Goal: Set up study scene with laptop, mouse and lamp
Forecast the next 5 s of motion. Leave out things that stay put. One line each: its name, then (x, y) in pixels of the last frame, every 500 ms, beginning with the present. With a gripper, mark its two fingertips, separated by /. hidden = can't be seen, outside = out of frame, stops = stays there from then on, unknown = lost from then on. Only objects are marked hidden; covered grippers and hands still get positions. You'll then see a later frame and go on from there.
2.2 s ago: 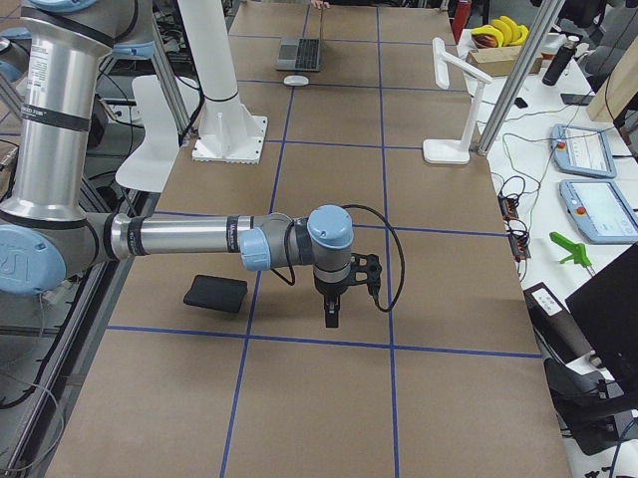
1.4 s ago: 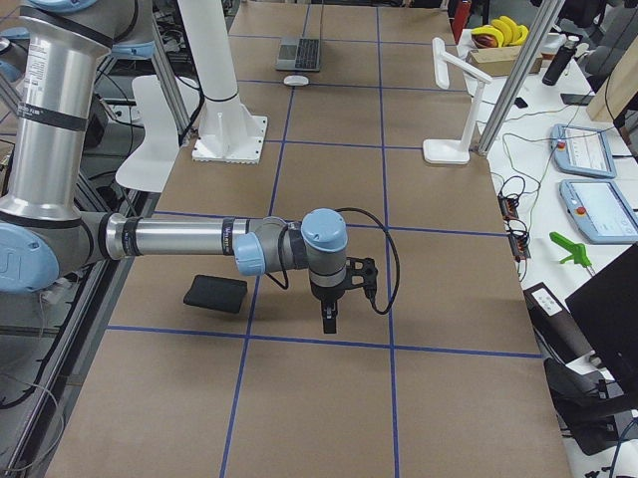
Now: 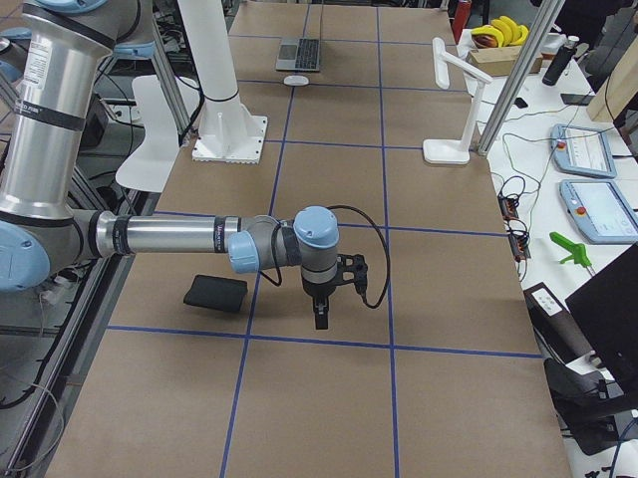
robot's left gripper: outside outside outside outside outside outside outside outside outside (318, 1)/(336, 1) (319, 6)/(337, 7)
robot's right gripper: (320, 295)/(322, 326) (309, 296)/(310, 329) (305, 296)/(306, 329) (304, 296)/(305, 329) (301, 296)/(302, 329) (300, 295)/(301, 328) (296, 295)/(297, 328) stops

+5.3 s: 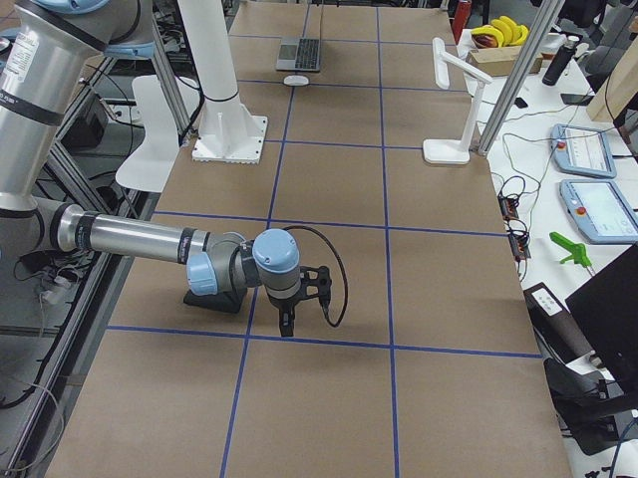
robot's left gripper: (317, 9)/(335, 10) (316, 11)/(334, 12) (314, 14)/(332, 16) (314, 17)/(332, 19) (314, 17)/(331, 19) (315, 18)/(331, 20) (314, 19)/(331, 21) (314, 23)/(328, 26) (318, 26)/(323, 27) stops

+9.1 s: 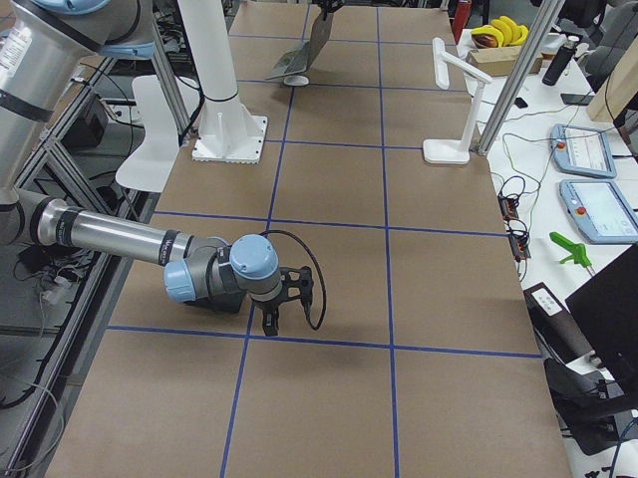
grey open laptop: (305, 52) (307, 56) (309, 61) (308, 68) (309, 77) (311, 88) (316, 99) (323, 106) (331, 111) (338, 117) (349, 122)
robot's left gripper: (322, 23)/(323, 23) (323, 27)/(324, 28) (325, 33)/(327, 33) (325, 39)/(327, 40) (326, 46)/(327, 46) (331, 53)/(332, 53) (340, 62)/(341, 63) (347, 69)/(348, 69) (354, 76)/(356, 76) (363, 80)/(364, 80) (372, 87)/(373, 87)

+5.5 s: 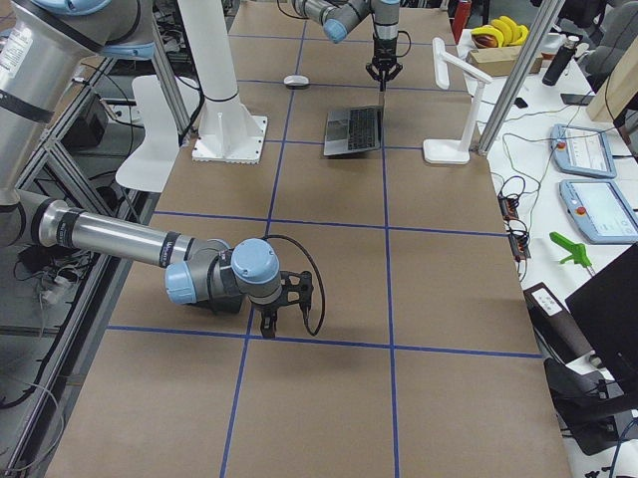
grey open laptop: (359, 126) (366, 128) (372, 130) (378, 132) (381, 132) stops
robot's left gripper: (380, 93)/(382, 93) (385, 95)/(387, 95) (392, 99)/(394, 99) (398, 103)/(399, 103) (401, 106)/(403, 106) (403, 109)/(404, 109) (402, 109)/(403, 109) (400, 108)/(405, 107) (394, 106)/(409, 105) (384, 96)/(408, 94) (372, 81)/(395, 79)

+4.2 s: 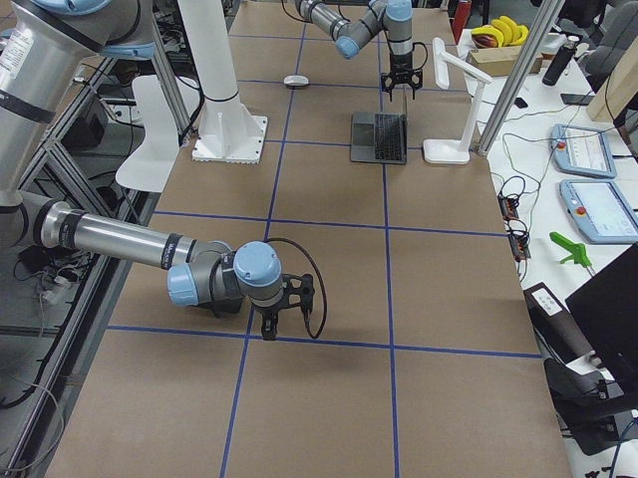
robot's left gripper: (388, 102)/(410, 100) (381, 90)/(404, 88) (364, 74)/(386, 73) (352, 63)/(371, 64) (343, 55)/(359, 59) (336, 47)/(347, 55) (332, 38)/(338, 48) (334, 26)/(337, 37) (337, 20)/(337, 31) (337, 13)/(337, 23) (336, 11)/(335, 21)
robot's right gripper: (276, 298)/(274, 332) (276, 299)/(274, 332) (276, 299)/(274, 332) (276, 299)/(274, 332) (277, 298)/(275, 332) (276, 299)/(274, 333) (277, 300)/(274, 334) (276, 304)/(274, 338) (284, 303)/(280, 337) (293, 298)/(290, 331) (279, 304)/(274, 337)

